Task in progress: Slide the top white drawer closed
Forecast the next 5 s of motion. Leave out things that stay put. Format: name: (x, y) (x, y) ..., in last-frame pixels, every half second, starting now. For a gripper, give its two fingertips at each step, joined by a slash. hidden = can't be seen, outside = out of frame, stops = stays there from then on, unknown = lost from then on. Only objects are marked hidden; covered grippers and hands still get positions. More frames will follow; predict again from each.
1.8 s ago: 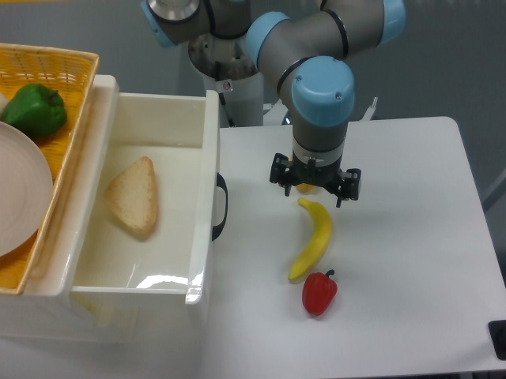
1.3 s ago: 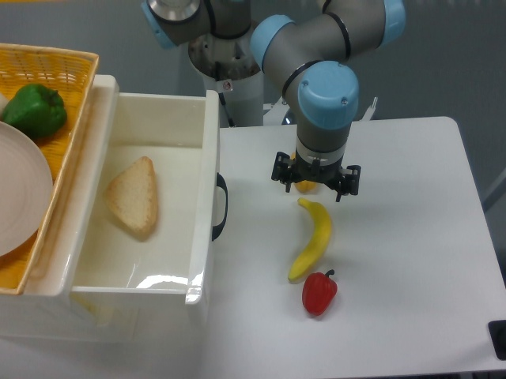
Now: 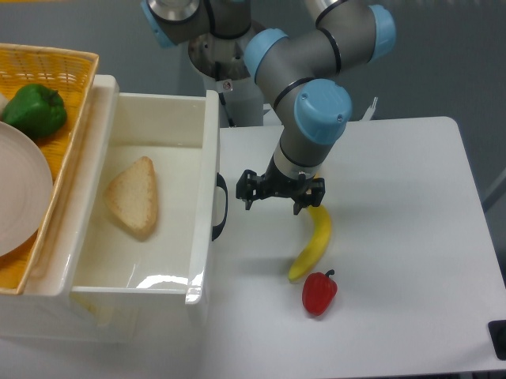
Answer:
white drawer with black handle: (147, 201) (147, 201) (147, 201) (147, 201) (147, 201) (147, 200) (145, 200) (138, 199) (130, 199) (122, 200) (114, 200)
triangular slice of bread: (133, 197) (133, 197) (133, 197) (133, 197) (133, 197) (133, 197) (131, 197) (126, 196) (119, 196) (113, 196) (105, 197)
gripper: (293, 210)/(249, 206) (291, 218)/(247, 213) (292, 224)/(250, 219) (290, 227)/(249, 222) (287, 227)/(246, 223) (280, 229)/(238, 223) (278, 229)/(236, 223) (273, 228)/(231, 222) (266, 228)/(224, 221) (261, 228)/(218, 221) (252, 229)/(209, 221)

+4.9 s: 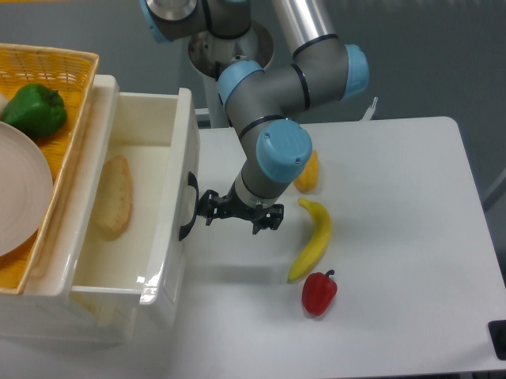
white drawer with black handle: (115, 200) (104, 200) (88, 199) (77, 199) (68, 198) (61, 198) (57, 198) stops
triangular slice of bread: (107, 197) (96, 196) (81, 196) hidden hidden hidden hidden hidden hidden hidden hidden
gripper: (253, 229)/(210, 221) (242, 230)/(199, 221) (229, 230)/(186, 220) (221, 232)/(177, 220) (208, 234)/(165, 221) (204, 234)/(160, 220) (200, 234)/(156, 220) (199, 234)/(156, 220) (222, 236)/(178, 222) (306, 222)/(262, 210) (349, 211)/(306, 195)

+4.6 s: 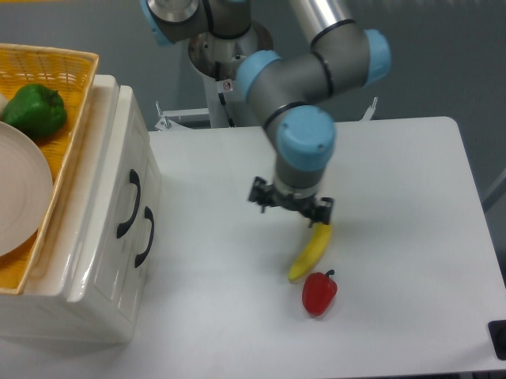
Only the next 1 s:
gripper: (312, 221)/(269, 208) (351, 211)/(309, 194) (359, 212)/(323, 186)

